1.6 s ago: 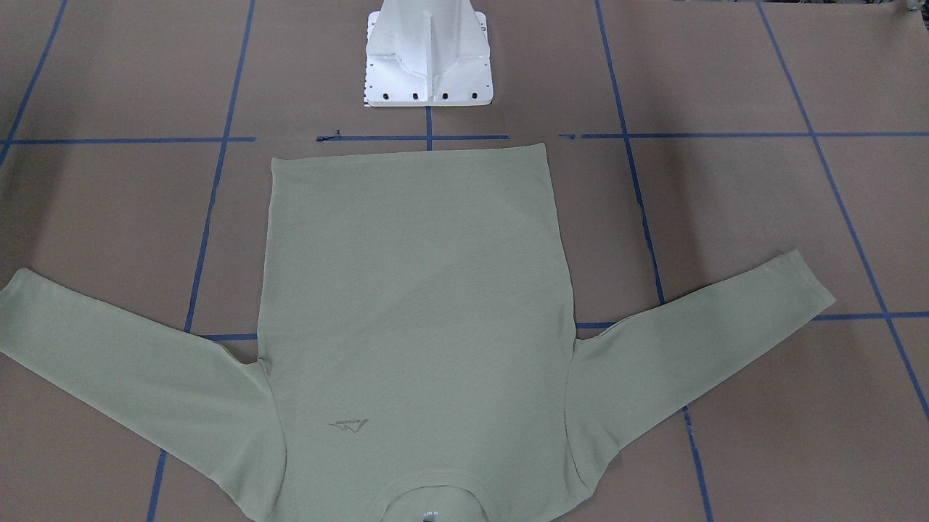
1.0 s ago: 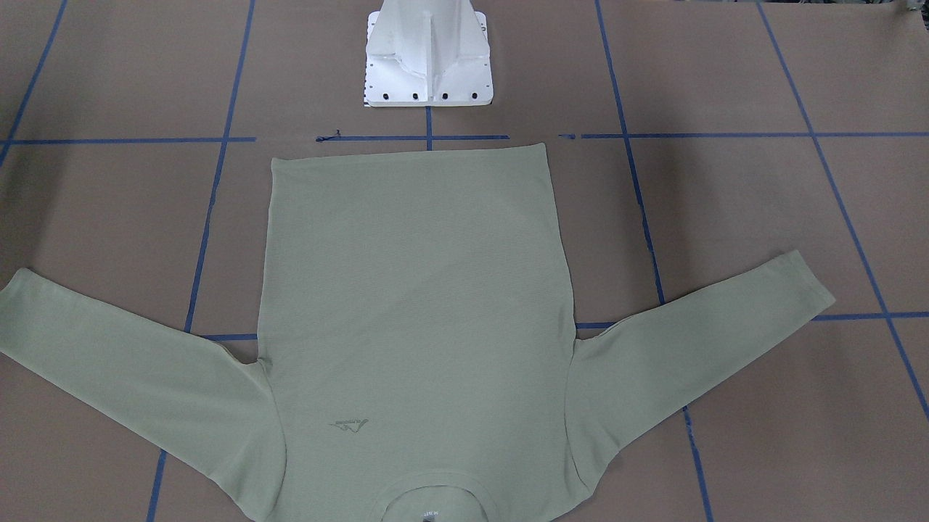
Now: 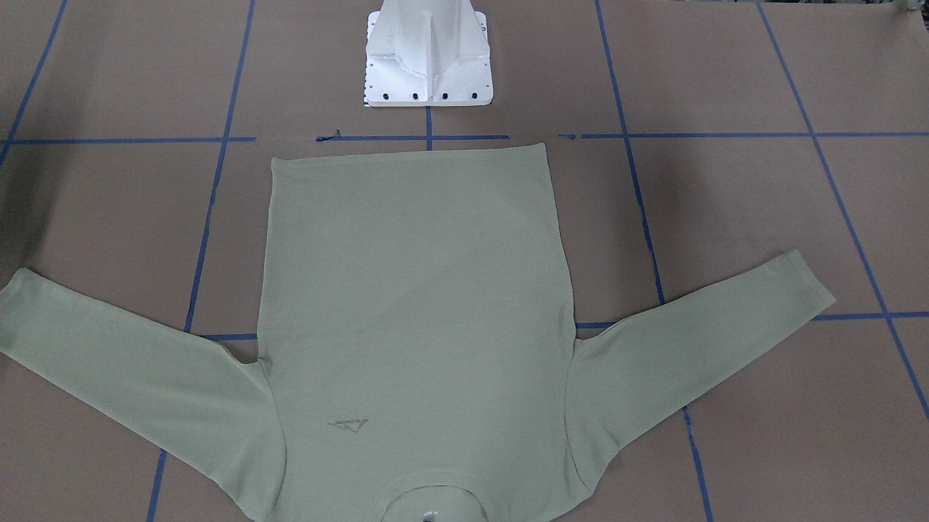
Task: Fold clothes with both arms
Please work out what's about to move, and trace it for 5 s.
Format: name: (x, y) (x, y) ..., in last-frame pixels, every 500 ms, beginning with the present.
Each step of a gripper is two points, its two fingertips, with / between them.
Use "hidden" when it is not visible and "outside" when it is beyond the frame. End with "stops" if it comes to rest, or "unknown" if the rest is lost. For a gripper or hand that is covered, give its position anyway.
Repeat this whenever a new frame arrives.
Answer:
green long-sleeve shirt: (405, 352) (405, 352) (405, 352) (405, 352) (405, 352) (405, 352) (411, 353) (426, 353) (443, 351) (453, 349) (458, 348)
robot's right gripper: outside outside (17, 295)/outside (25, 297)/outside (22, 300)/outside (11, 306)/(9, 307) (35, 323)/(32, 324) (116, 369)/(114, 370) (343, 364)/(341, 365) (486, 329)/(484, 331) (528, 305)/(526, 306)

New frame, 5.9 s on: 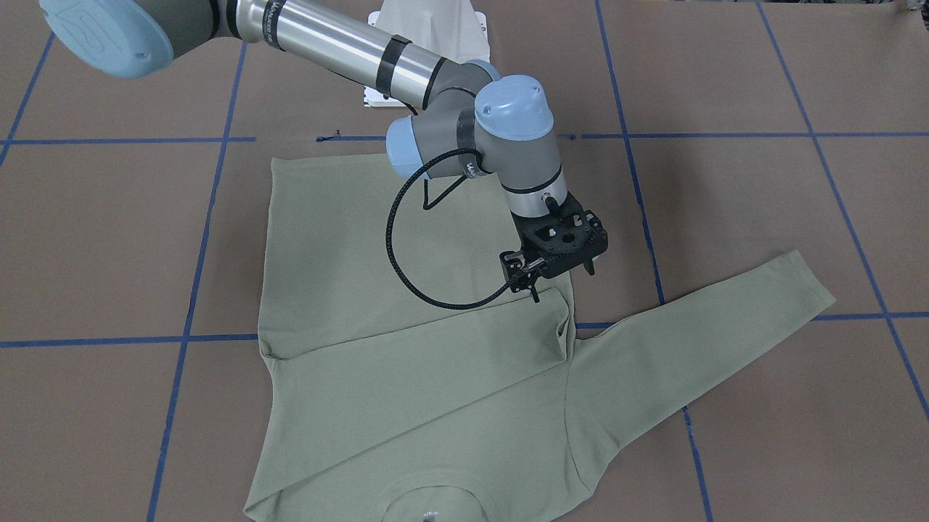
robot's left gripper: outside outside/(925, 241) (869, 250)/(827, 255) (840, 258)/(801, 269) (833, 274)/(793, 287) (834, 274)/(795, 287) (834, 273)/(795, 286) (828, 276)/(797, 287) (816, 283)/(803, 287) (810, 284)/(806, 286) (791, 282)/(790, 282)
robot's right gripper: (587, 276)/(541, 299) (537, 275)/(478, 289) (345, 296)/(277, 305) (168, 299)/(94, 314) (127, 293)/(53, 309) (126, 288)/(52, 305) (126, 285)/(52, 303) (125, 284)/(51, 302) (124, 284)/(49, 301) (123, 284)/(49, 301) (114, 283)/(40, 299)

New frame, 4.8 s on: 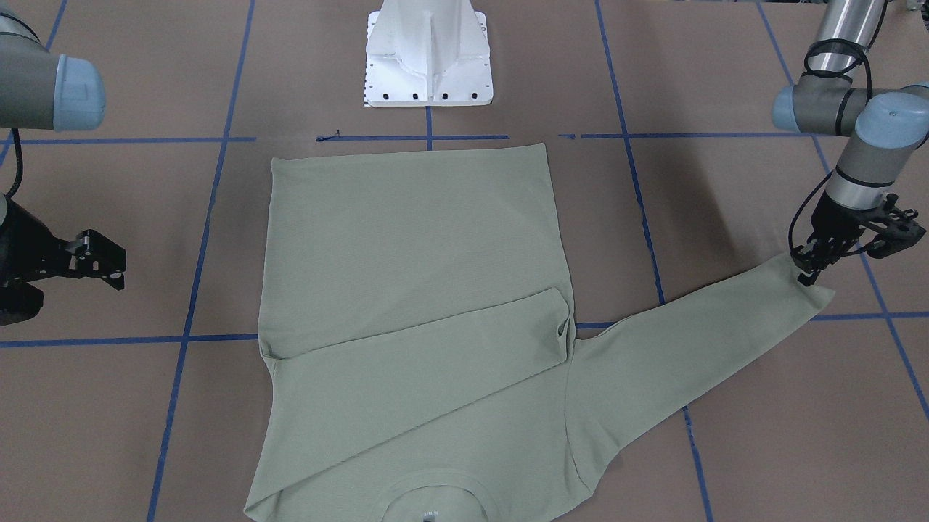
green long-sleeve shirt: (459, 347) (456, 347) (445, 347) (434, 347) (423, 346) stops
robot's left gripper: (802, 284)/(802, 284) (773, 286)/(772, 286) (698, 311)/(697, 312) (563, 326)/(562, 326) (362, 306)/(361, 307) (291, 293)/(290, 294) (277, 271)/(262, 275) (321, 257)/(270, 264) (412, 232)/(359, 236) (523, 198)/(471, 194) (575, 164)/(522, 157)
robot's right gripper: (119, 284)/(45, 301) (108, 279)/(34, 295) (85, 276)/(10, 290) (39, 272)/outside outside outside (1, 264)/outside (22, 268)/outside (115, 268)/(53, 275) (215, 219)/(160, 220) (287, 176)/(239, 177)

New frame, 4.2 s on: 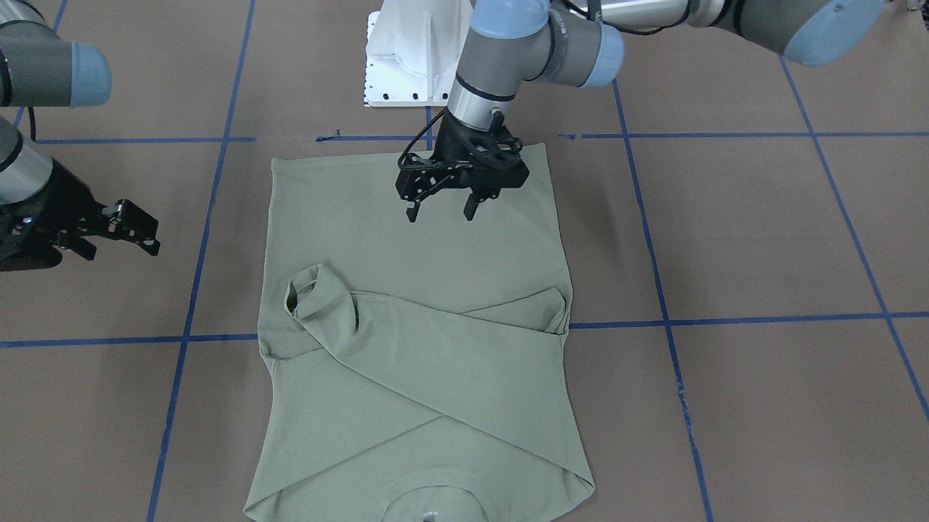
robot's left gripper: (470, 217)/(418, 217) (559, 176)/(506, 170) (578, 161)/(525, 154) (579, 162)/(526, 155) (580, 162)/(527, 155) (580, 162)/(527, 155) (580, 163)/(528, 157) (581, 165)/(528, 158) (572, 170)/(525, 172) (550, 150)/(508, 157) (554, 151)/(518, 159)
robot's right gripper: (160, 248)/(101, 253) (262, 197)/(212, 197) (295, 168)/(249, 170) (300, 167)/(255, 169) (301, 168)/(258, 170) (294, 169)/(272, 170) (295, 165)/(277, 166) (289, 163)/(287, 164) stops

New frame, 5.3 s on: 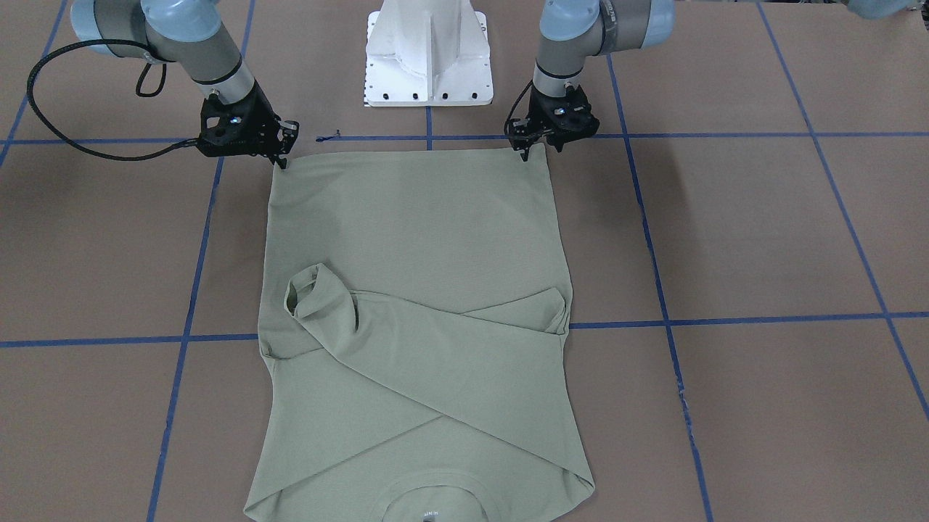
green long-sleeve shirt: (418, 344) (418, 343) (418, 342) (416, 315) (414, 258) (416, 250) (419, 280) (422, 306) (424, 315) stops
robot's left gripper: (555, 151)/(524, 159) (545, 155)/(532, 158) (537, 149)/(536, 150) (544, 103)/(543, 104) (543, 45)/(542, 45) (539, 57)/(538, 57) (571, 112)/(569, 112) (596, 206)/(594, 206) (602, 311)/(601, 311) (603, 338)/(602, 338) (592, 346)/(591, 346)
robot's right gripper: (284, 166)/(282, 166) (282, 167)/(280, 167) (279, 164)/(277, 164) (261, 126)/(259, 126) (253, 58)/(251, 58) (259, 88)/(257, 89) (250, 164)/(248, 165) (260, 282)/(258, 282) (262, 375)/(259, 375) (262, 394)/(260, 394) (268, 395)/(265, 395)

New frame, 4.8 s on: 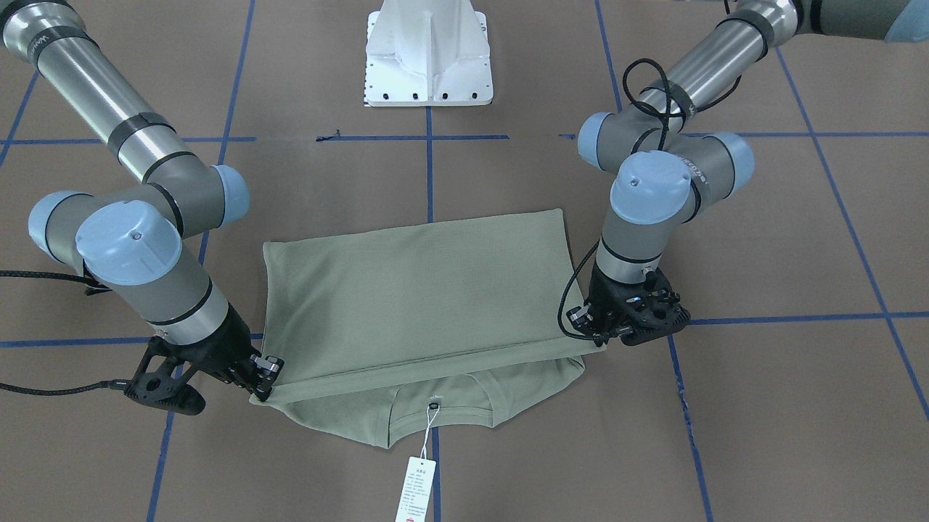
green long-sleeve shirt: (422, 318) (422, 318) (422, 318) (422, 318) (422, 318) (422, 318) (422, 318) (404, 300) (378, 276) (350, 246) (322, 203)
robot's left gripper: (598, 342)/(597, 342) (590, 350)/(589, 351) (592, 352)/(590, 353) (617, 339)/(571, 352) (623, 311)/(570, 326) (624, 303)/(571, 317) (627, 303)/(574, 317) (627, 302)/(575, 317) (625, 301)/(572, 316) (624, 297)/(571, 310) (599, 270)/(547, 279)
robot's right gripper: (266, 395)/(264, 394) (267, 397)/(265, 396) (267, 399)/(263, 399) (296, 373)/(251, 369) (284, 284)/(237, 282) (288, 255)/(243, 255) (303, 257)/(260, 257) (290, 254)/(278, 254) (263, 201)/(262, 201) (267, 102)/(267, 102) (271, 61)/(260, 62)

